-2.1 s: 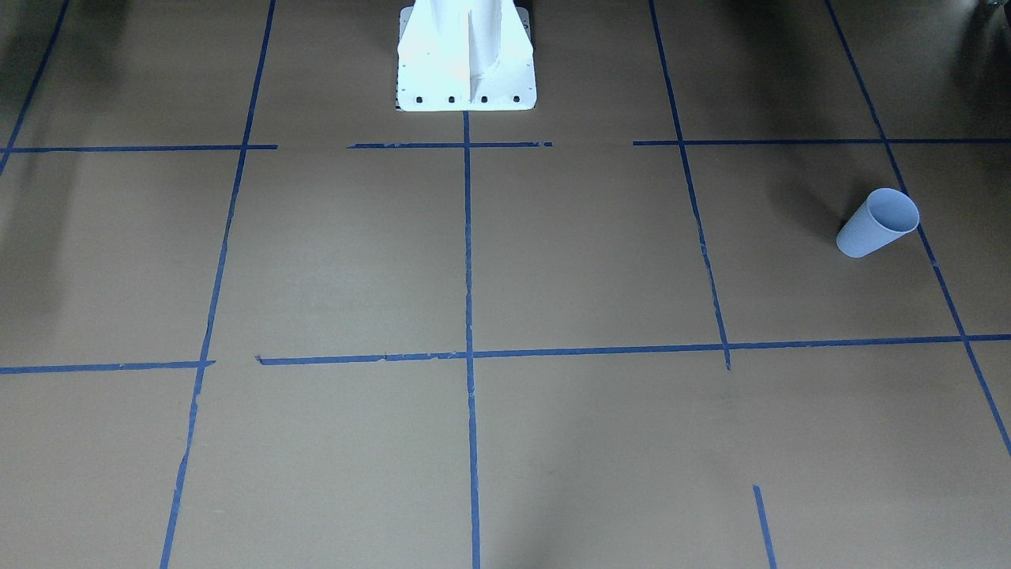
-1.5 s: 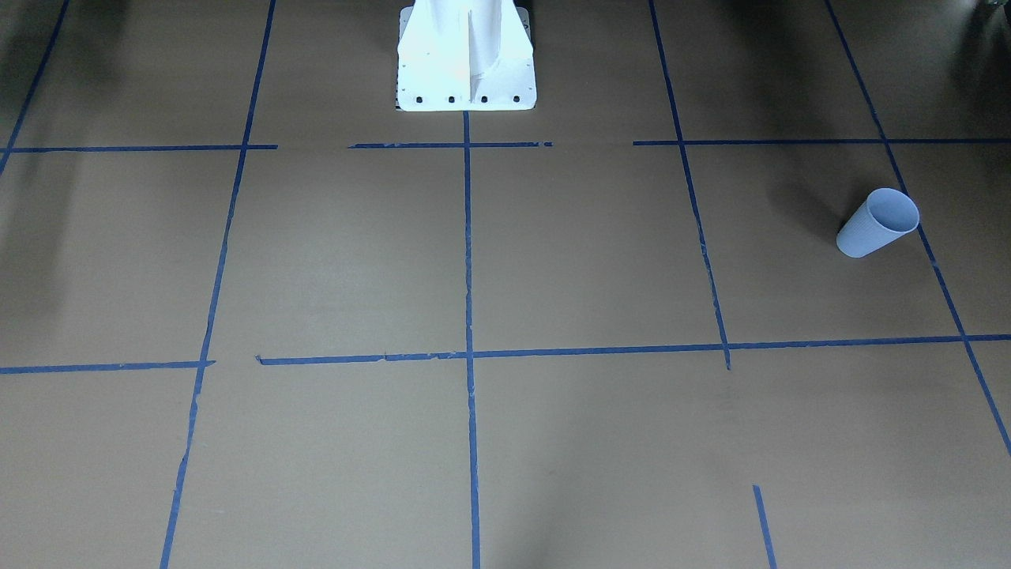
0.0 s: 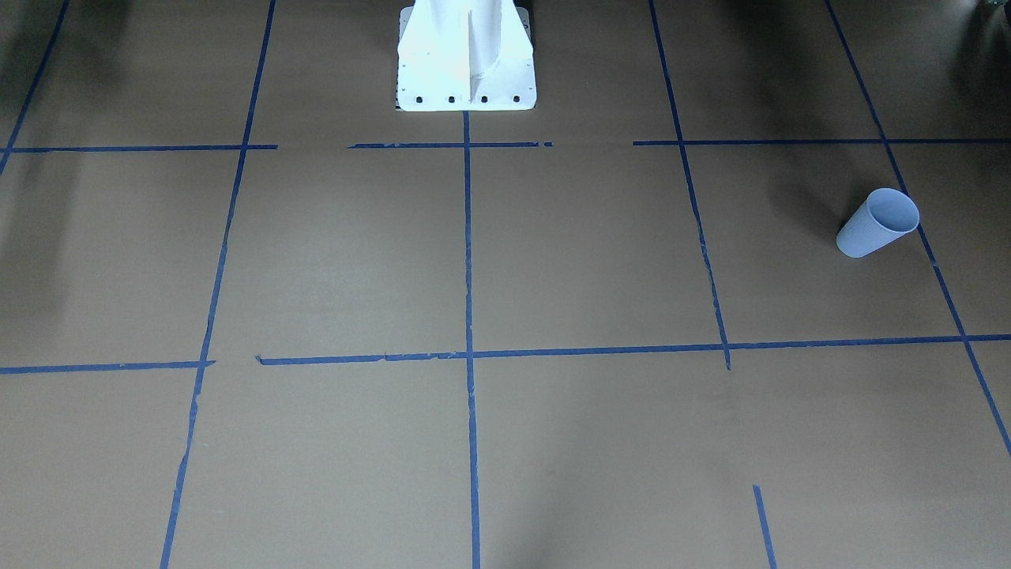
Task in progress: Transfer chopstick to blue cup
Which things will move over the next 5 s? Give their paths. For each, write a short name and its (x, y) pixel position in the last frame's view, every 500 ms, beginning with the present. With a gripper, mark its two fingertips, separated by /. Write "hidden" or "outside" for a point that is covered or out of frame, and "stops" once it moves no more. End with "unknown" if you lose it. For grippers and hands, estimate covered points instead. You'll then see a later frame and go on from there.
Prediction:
blue cup: (877, 223) (877, 223) (877, 223) (810, 224) (723, 225) (636, 226) (562, 235) (494, 248) (475, 250) stops
robot's left gripper: outside outside/(975, 194) (977, 210)/(925, 205) (945, 222)/(898, 215) (877, 232)/(871, 231) (703, 231)/(701, 231) (540, 232)/(537, 233) (505, 243)/(502, 244) (498, 243)/(494, 244) (507, 222)/(470, 230) (582, 198)/(530, 206)

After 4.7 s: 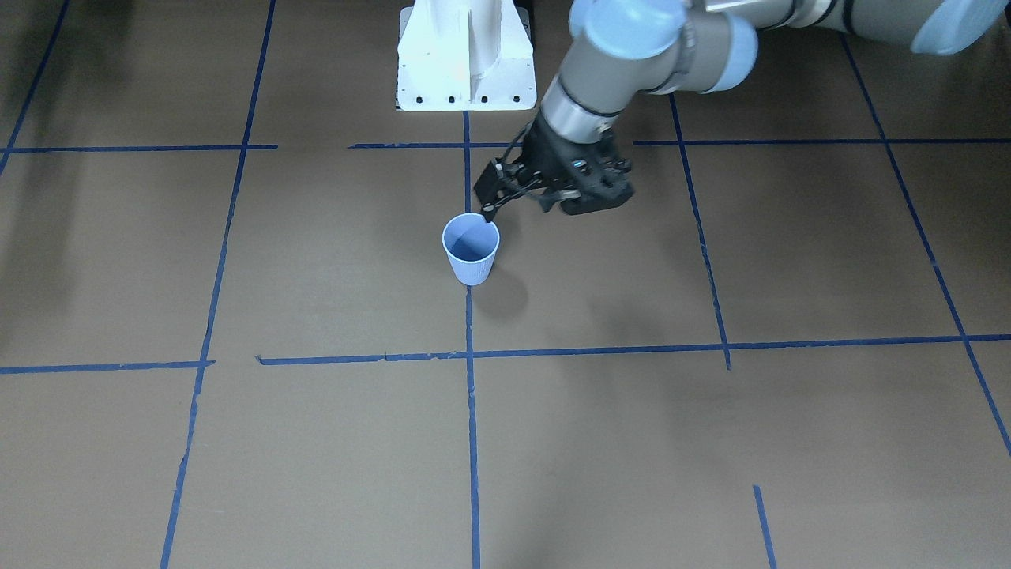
robot's left gripper: (540, 207)/(487, 216) (596, 195)/(544, 203) (613, 198)/(563, 207) (678, 219)/(628, 229) (703, 218)/(652, 225) stops
robot's right gripper: outside outside outside outside outside outside outside outside outside (166, 86)/(162, 86) (353, 112)/(348, 111)

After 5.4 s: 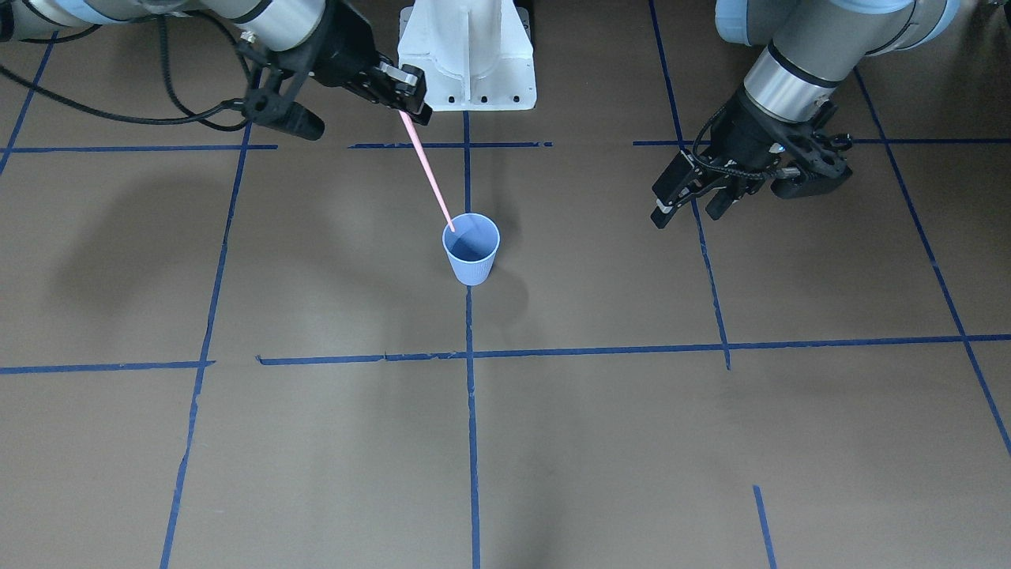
pink chopstick: (428, 171) (435, 184) (443, 197) (450, 211) stops
robot's left gripper: (708, 215)/(658, 222) (710, 216)/(660, 223) (710, 215)/(660, 223) (723, 217)/(672, 224) (828, 222)/(772, 224) (963, 221)/(900, 217) outside outside outside outside outside
robot's right gripper: (429, 119)/(424, 118) (457, 134)/(452, 132) (467, 156)/(459, 153) (477, 162)/(437, 145) (310, 213)/(265, 196) (76, 280)/(14, 278) outside outside outside outside outside

